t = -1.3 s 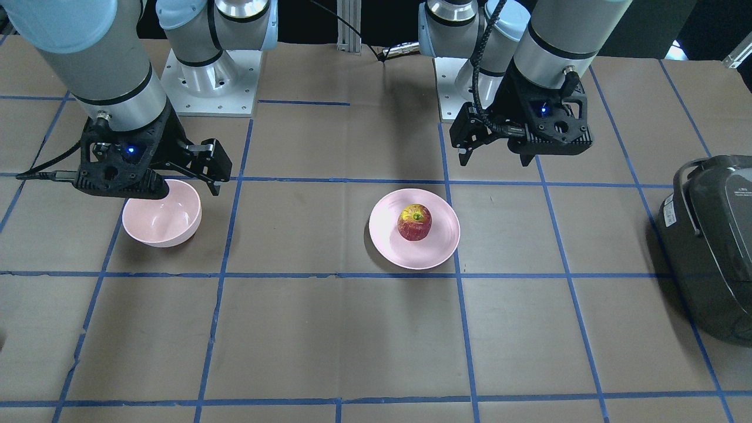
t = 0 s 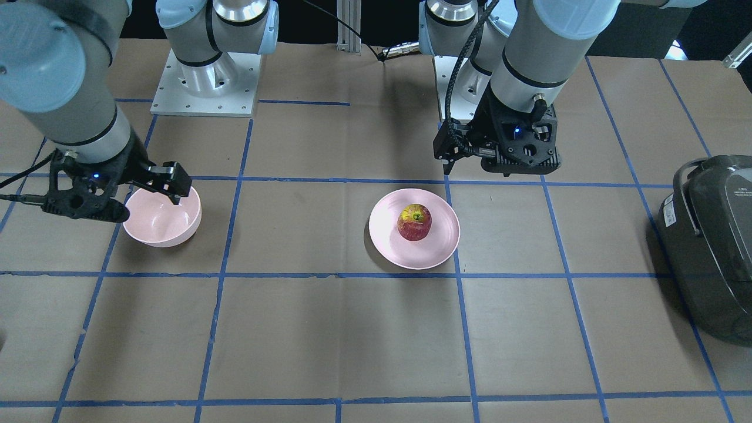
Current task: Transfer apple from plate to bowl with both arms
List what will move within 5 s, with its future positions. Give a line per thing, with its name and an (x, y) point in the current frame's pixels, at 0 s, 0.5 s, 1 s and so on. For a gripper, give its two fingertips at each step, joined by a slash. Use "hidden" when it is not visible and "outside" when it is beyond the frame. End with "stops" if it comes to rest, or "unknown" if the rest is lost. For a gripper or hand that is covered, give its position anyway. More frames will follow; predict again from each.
red-yellow apple: (414, 222) (414, 222) (414, 222) (414, 222) (414, 222) (414, 222) (415, 194) (391, 190) (346, 207) (301, 225) (284, 230)
pink bowl: (162, 214) (162, 214) (162, 214) (179, 217) (216, 223) (252, 230) (274, 230) (284, 230) stops
robot's left gripper: (500, 174)/(447, 172) (468, 198)/(422, 196) (451, 214)/(411, 216) (437, 221)/(398, 224) (432, 225)/(396, 227) (428, 227)/(399, 228) (434, 190)/(403, 191) (415, 175)/(384, 180) (349, 200)/(320, 214) (311, 218)/(282, 235) (302, 223)/(274, 235)
robot's right gripper: (171, 200)/(114, 192) (135, 213)/(85, 206) (142, 218)/(99, 212) (141, 217)/(123, 215) (152, 222)/(150, 221) (217, 226)/(215, 226) (256, 224)/(252, 224) (250, 230)/(219, 226) (174, 220)/(120, 211) (118, 197)/(55, 183) (115, 195)/(51, 181)

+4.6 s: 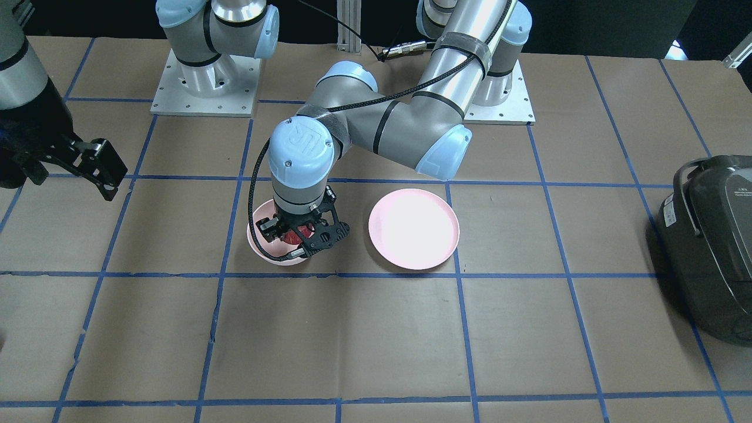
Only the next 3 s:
robot's left gripper: (310, 219)/(282, 235) (301, 223)/(272, 235) (308, 210)/(267, 225) (375, 182)/(327, 192) (478, 157)/(425, 158) (517, 165)/(461, 162) (515, 170)/(458, 166)
robot's right gripper: (113, 196)/(49, 181) (118, 195)/(55, 181) (133, 195)/(72, 182) (158, 190)/(97, 179) (196, 184)/(135, 175) (212, 184)/(151, 177) (212, 185)/(151, 179)

